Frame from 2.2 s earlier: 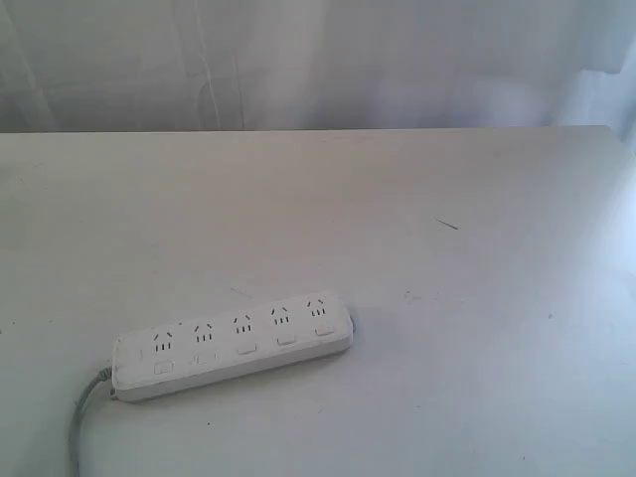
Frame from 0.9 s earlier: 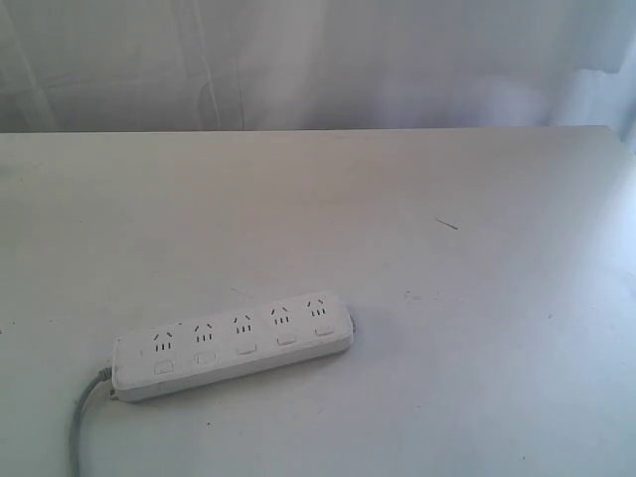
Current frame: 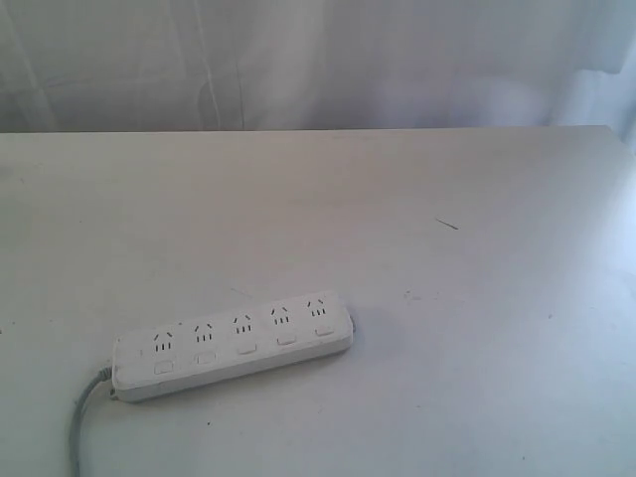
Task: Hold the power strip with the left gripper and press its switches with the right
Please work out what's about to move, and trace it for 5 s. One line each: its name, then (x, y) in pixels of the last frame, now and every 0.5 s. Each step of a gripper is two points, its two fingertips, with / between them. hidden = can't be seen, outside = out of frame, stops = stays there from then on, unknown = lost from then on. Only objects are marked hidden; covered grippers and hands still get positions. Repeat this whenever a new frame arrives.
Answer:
robot's left gripper: outside outside outside outside outside (53, 103)/(82, 118) (76, 191)/(151, 249) (157, 214)/(186, 308) (203, 242)/(211, 338) (229, 248)/(230, 338) (218, 250)/(228, 328)

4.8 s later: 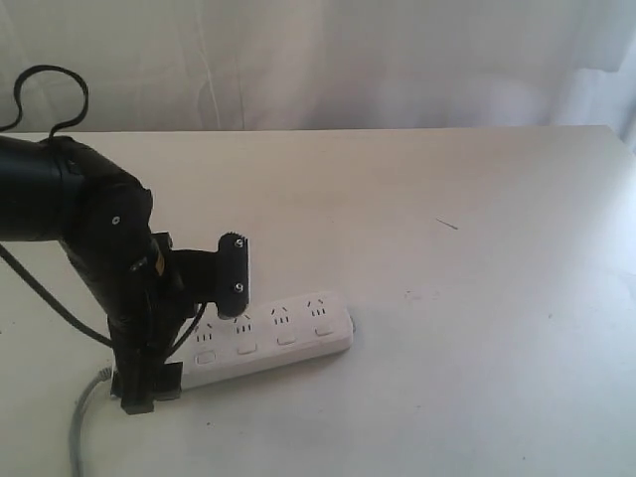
robot's left gripper: (217, 238)/(225, 318) (229, 253)/(238, 331) (238, 217)/(247, 294) (230, 213)/(239, 296) (221, 223)/(227, 313) (226, 215)/(238, 303) (228, 246)/(237, 331) (227, 260)/(238, 339) (227, 268)/(236, 337) stops

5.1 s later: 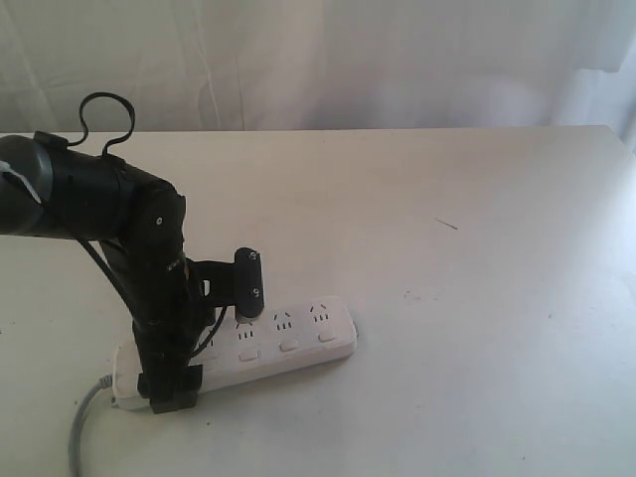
white power strip: (236, 353) (236, 353) (236, 353) (246, 357) (270, 368) (284, 379) (292, 384) (301, 388) (311, 393) stops
robot's left gripper: (227, 269)/(237, 337) (228, 270)/(238, 338) (228, 270)/(238, 338) (234, 270)/(241, 339) (249, 274)/(255, 343) (275, 288)/(273, 362) (278, 289)/(278, 363) (284, 287)/(286, 360) (292, 292)/(295, 366) stops
robot's right gripper: outside outside outside outside outside outside (475, 73)/(475, 73) (370, 279)/(370, 279) (311, 389)/(311, 389) (300, 394)/(300, 394) (311, 407)/(311, 407)

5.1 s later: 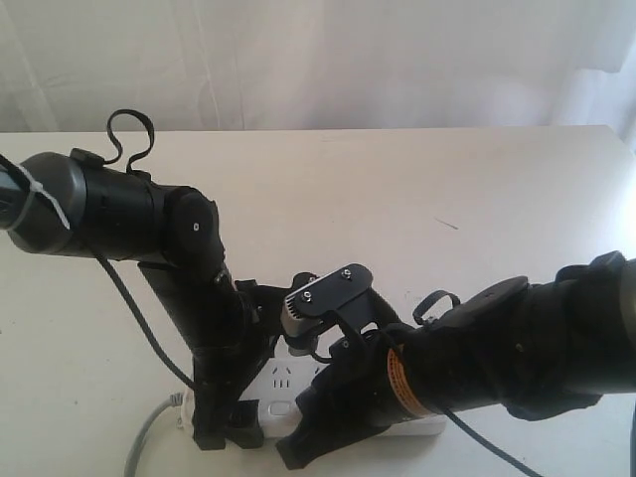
white power strip: (314, 397) (313, 396) (311, 396) (310, 395) (307, 395) (303, 396) stops
robot's right gripper: (313, 407)/(313, 407) (347, 388)/(347, 388) (323, 387)/(323, 387) (317, 397)/(317, 397) (314, 399)/(314, 399) (302, 419)/(302, 419) (296, 396)/(296, 396) (371, 392)/(371, 392) (363, 397)/(363, 396) (346, 415)/(346, 415) (346, 410)/(346, 410)

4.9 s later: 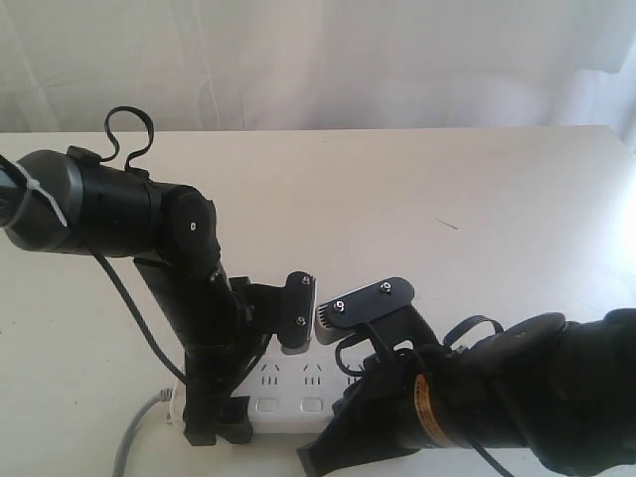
robot's right gripper: (347, 412)/(347, 412) (352, 375)/(352, 375) (356, 397)/(356, 397) (356, 396)/(356, 396) (362, 404)/(362, 404) (350, 407)/(350, 407) (424, 378)/(424, 378) (403, 395)/(403, 395) (382, 402)/(382, 402) (381, 387)/(382, 387) (409, 391)/(409, 391)

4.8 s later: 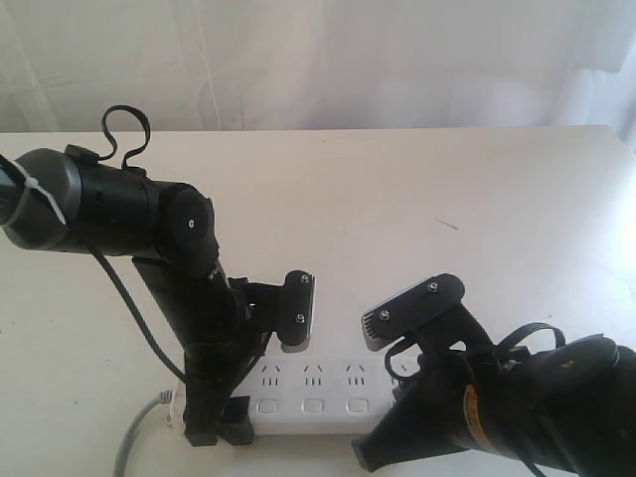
white power strip: (302, 396) (302, 396) (302, 396) (302, 400) (304, 402) (307, 404) (307, 404) (308, 404) (311, 395) (316, 368) (318, 364)
robot's left gripper: (285, 294)/(286, 368) (285, 294)/(286, 368) (285, 294)/(286, 367) (285, 293)/(286, 367) (286, 296)/(285, 370) (288, 297)/(287, 371) (288, 297)/(287, 371) (288, 296)/(287, 370) (290, 291)/(291, 364) (293, 248)/(298, 324) (294, 246)/(300, 322)
robot's right gripper: (401, 394)/(401, 394) (411, 391)/(411, 391) (399, 390)/(399, 390) (389, 396)/(389, 396) (395, 409)/(395, 409) (404, 414)/(404, 414) (405, 419)/(405, 419) (414, 416)/(414, 416) (495, 246)/(495, 246) (514, 220)/(514, 220) (516, 208)/(517, 208)

